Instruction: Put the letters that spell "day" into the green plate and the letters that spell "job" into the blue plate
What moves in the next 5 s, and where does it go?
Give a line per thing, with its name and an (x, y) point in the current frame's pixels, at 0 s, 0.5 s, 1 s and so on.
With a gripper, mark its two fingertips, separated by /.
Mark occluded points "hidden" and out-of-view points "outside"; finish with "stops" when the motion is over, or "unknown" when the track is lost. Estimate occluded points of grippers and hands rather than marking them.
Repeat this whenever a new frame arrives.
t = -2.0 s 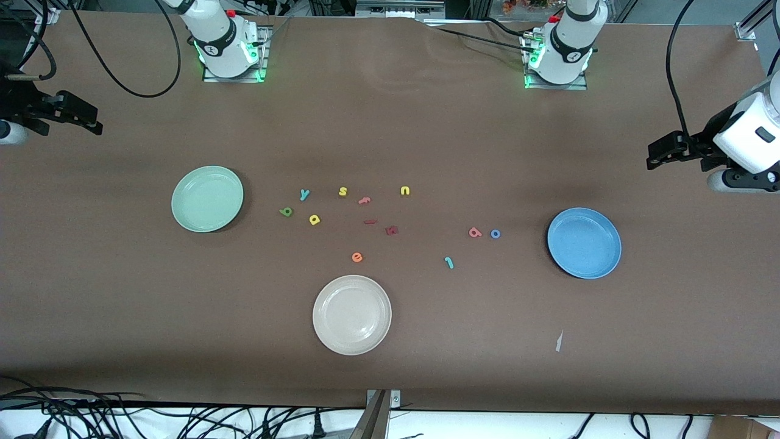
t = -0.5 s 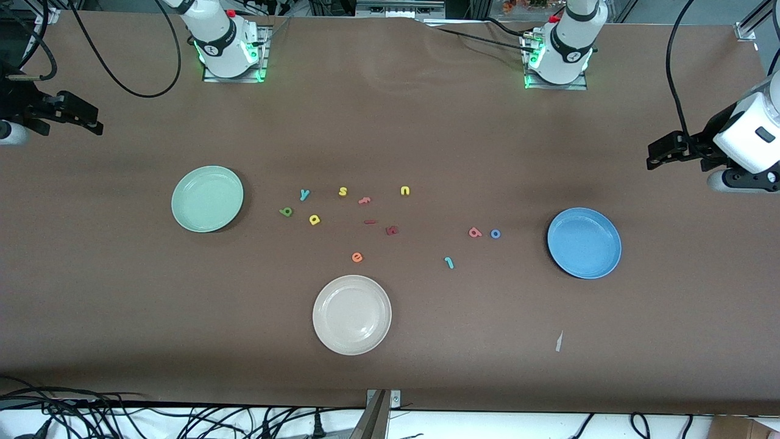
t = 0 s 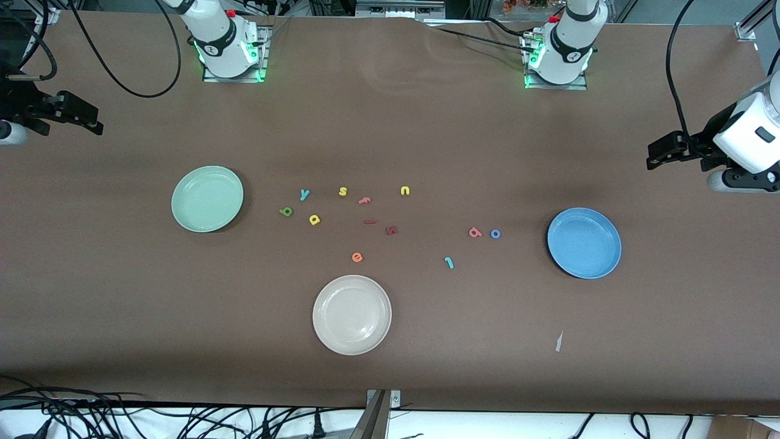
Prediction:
robot's right gripper: (51, 131)/(100, 131) (51, 131)/(100, 131) (51, 131)/(100, 131) (51, 131)/(100, 131) (51, 131)/(100, 131) (51, 131)/(100, 131) (51, 131)/(100, 131) (51, 131)/(100, 131) (50, 131)/(99, 130) (65, 133)/(113, 131) (172, 171)/(210, 163)

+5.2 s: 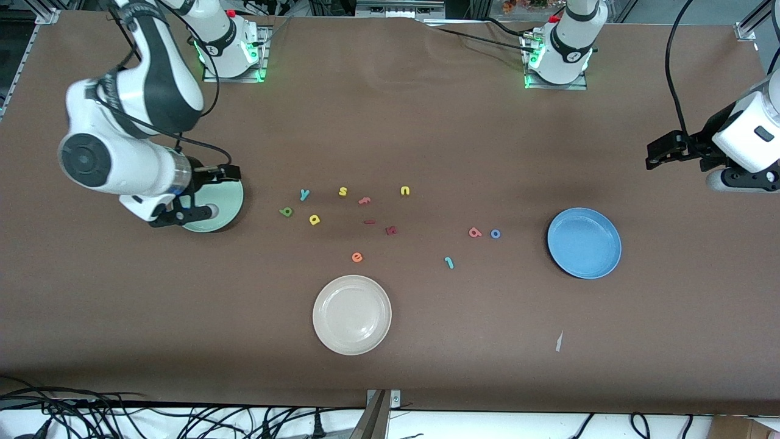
teal letter y: (305, 194) (305, 194) (305, 194) (305, 194) (305, 194) (305, 194) (289, 196) (267, 200) (233, 198) (220, 195) hidden
robot's left gripper: (649, 164)/(699, 166) (646, 164)/(696, 166) (643, 168)/(692, 171) (570, 181)/(615, 191) (535, 210)/(573, 220) (518, 240)/(553, 249) (497, 236)/(529, 245) (487, 228)/(517, 237) (482, 225)/(511, 234) (487, 228)/(511, 235) (486, 228)/(505, 233)
robot's right gripper: (199, 184)/(236, 178) (246, 181)/(280, 185) (274, 173)/(304, 183) (284, 179)/(310, 190) (289, 182)/(312, 191) (295, 187)/(311, 195) (300, 192)/(307, 195) (264, 196)/(272, 199) (205, 194)/(214, 195) (209, 190)/(218, 190) (205, 194)/(234, 195)

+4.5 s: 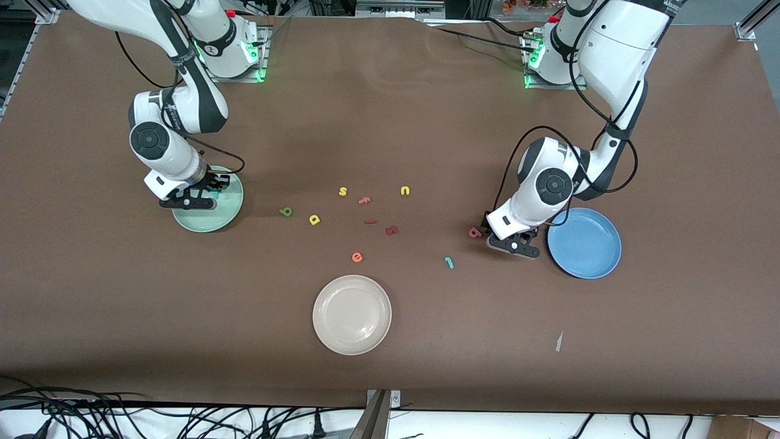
robot's left gripper: (487, 228)/(511, 235) (486, 228)/(504, 233) (489, 229)/(502, 233) (492, 231)/(501, 233) (537, 242)/(547, 244) (568, 233)/(578, 236) (547, 231)/(567, 237) (483, 229)/(502, 235) (470, 231)/(488, 236) (462, 226)/(483, 232) (466, 228)/(482, 232)
robot's right gripper: (209, 190)/(218, 190) (206, 194)/(236, 195) (250, 204)/(280, 212) (264, 206)/(290, 220) (271, 205)/(293, 218) (280, 210)/(289, 215) (264, 210)/(275, 214) (201, 202)/(214, 203) (178, 191)/(190, 191) (181, 189)/(213, 191) (221, 199)/(255, 204)

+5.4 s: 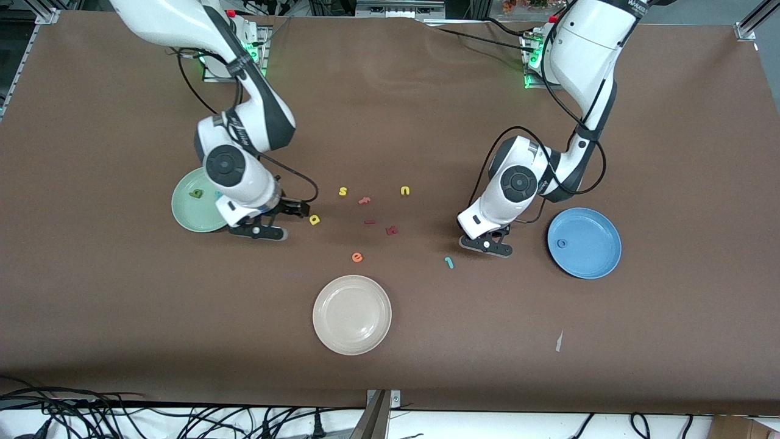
robot's left gripper: (468, 229)/(480, 232) (474, 237)/(487, 240) (536, 246)/(549, 249) (583, 234)/(596, 238) (572, 230)/(596, 239) (512, 239)/(535, 249) (459, 244)/(482, 250) (438, 254)/(461, 258) stops
robot's right gripper: (270, 212)/(302, 215) (298, 211)/(328, 212) (301, 215)/(328, 216) (303, 219)/(323, 219) (307, 221)/(321, 221) (303, 223)/(313, 223) (251, 220)/(262, 219) (203, 212)/(214, 210) (196, 207)/(207, 205) (189, 212)/(213, 208) (174, 210)/(210, 205)

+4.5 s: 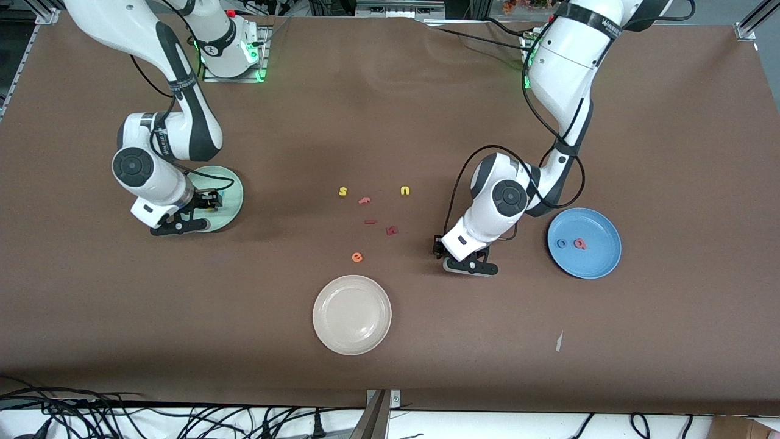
teal letter j: hidden hidden hidden hidden (474, 267) (547, 257) (586, 237) (591, 235) stops
robot's left gripper: (438, 253)/(457, 256) (439, 254)/(456, 257) (446, 257)/(454, 258) (452, 262)/(459, 262) (469, 264)/(476, 265) (547, 249)/(554, 250) (580, 225)/(587, 226) (587, 222)/(602, 225) (593, 222)/(628, 227) (621, 192)/(662, 200) (669, 150)/(720, 160)
robot's right gripper: (188, 212)/(214, 208) (173, 209)/(210, 204) (152, 195)/(193, 189) (120, 181)/(163, 174) (44, 155)/(95, 152) (54, 147)/(102, 145) (42, 138)/(91, 138) stops

